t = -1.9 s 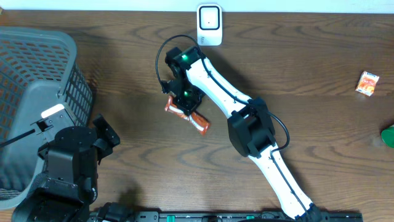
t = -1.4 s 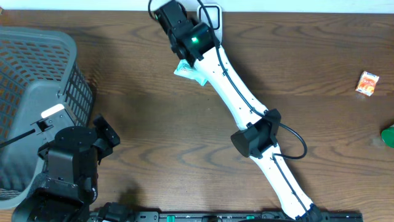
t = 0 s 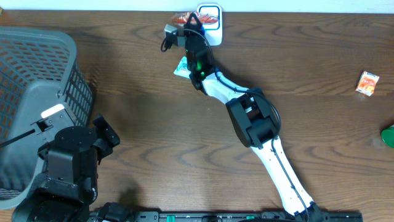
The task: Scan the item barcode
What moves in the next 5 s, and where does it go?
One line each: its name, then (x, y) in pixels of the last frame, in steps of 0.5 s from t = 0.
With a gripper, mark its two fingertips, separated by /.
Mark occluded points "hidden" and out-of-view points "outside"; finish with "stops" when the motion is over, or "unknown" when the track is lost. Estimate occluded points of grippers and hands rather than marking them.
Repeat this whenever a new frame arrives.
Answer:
red snack bar: (195, 18) (205, 21) (233, 16) (256, 12) (369, 109) (372, 118) stops
light blue wipes packet: (193, 75) (193, 75) (193, 75) (193, 75) (193, 75) (193, 75) (193, 75) (193, 75) hidden hidden (199, 99)
robot's right gripper: (193, 16)/(193, 16) (193, 26)/(193, 26) (195, 25)/(195, 25) (282, 12)/(282, 12) (357, 77)/(357, 77) (340, 86)/(371, 90) (242, 70)/(267, 62) (197, 81)/(215, 60) (195, 93)/(207, 69) (204, 87)/(204, 87) (210, 108)/(210, 108)

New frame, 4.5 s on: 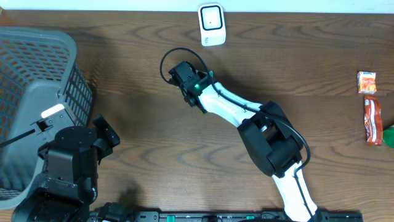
light blue wipes packet: hidden (199, 99) (221, 96) (219, 94) (230, 89) (231, 82) (231, 75) (207, 26) (206, 12) (196, 9) (196, 16)
robot's right gripper: (204, 87)/(204, 87) (210, 108)/(210, 108) (225, 109)/(225, 109) (220, 108)/(220, 108) (231, 101)/(231, 101) (237, 105)/(237, 105) (232, 82)/(232, 82) (221, 35)/(221, 35) (216, 25)/(216, 25) (206, 22)/(206, 22) (208, 31)/(208, 31)

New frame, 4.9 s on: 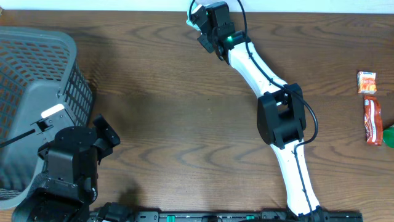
light blue wipes packet: (196, 17) (196, 13) hidden hidden (360, 106) (360, 108) stops
robot's right gripper: (207, 31)/(207, 31) (211, 26)/(211, 26) (233, 36)/(233, 36) (343, 53)/(343, 53) (348, 99)/(348, 99) (352, 116)/(354, 116) (321, 84)/(352, 93) (319, 88)/(360, 95) (341, 138)/(390, 148) (384, 177)/outside outside

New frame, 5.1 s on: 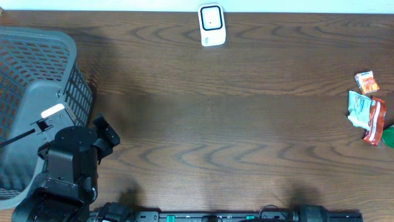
robot's left gripper: (64, 135)/(99, 117) (64, 135)/(99, 117) (64, 135)/(99, 117) (64, 135)/(99, 117) (64, 135)/(99, 117) (64, 135)/(99, 117) (65, 135)/(100, 117) (80, 126)/(104, 109) (82, 128)/(110, 116) (88, 132)/(116, 123) (89, 132)/(119, 124)
robot's right gripper: outside (362, 144)/outside (309, 117)/(346, 121) (292, 122)/(327, 123) (288, 127)/(321, 126) stops

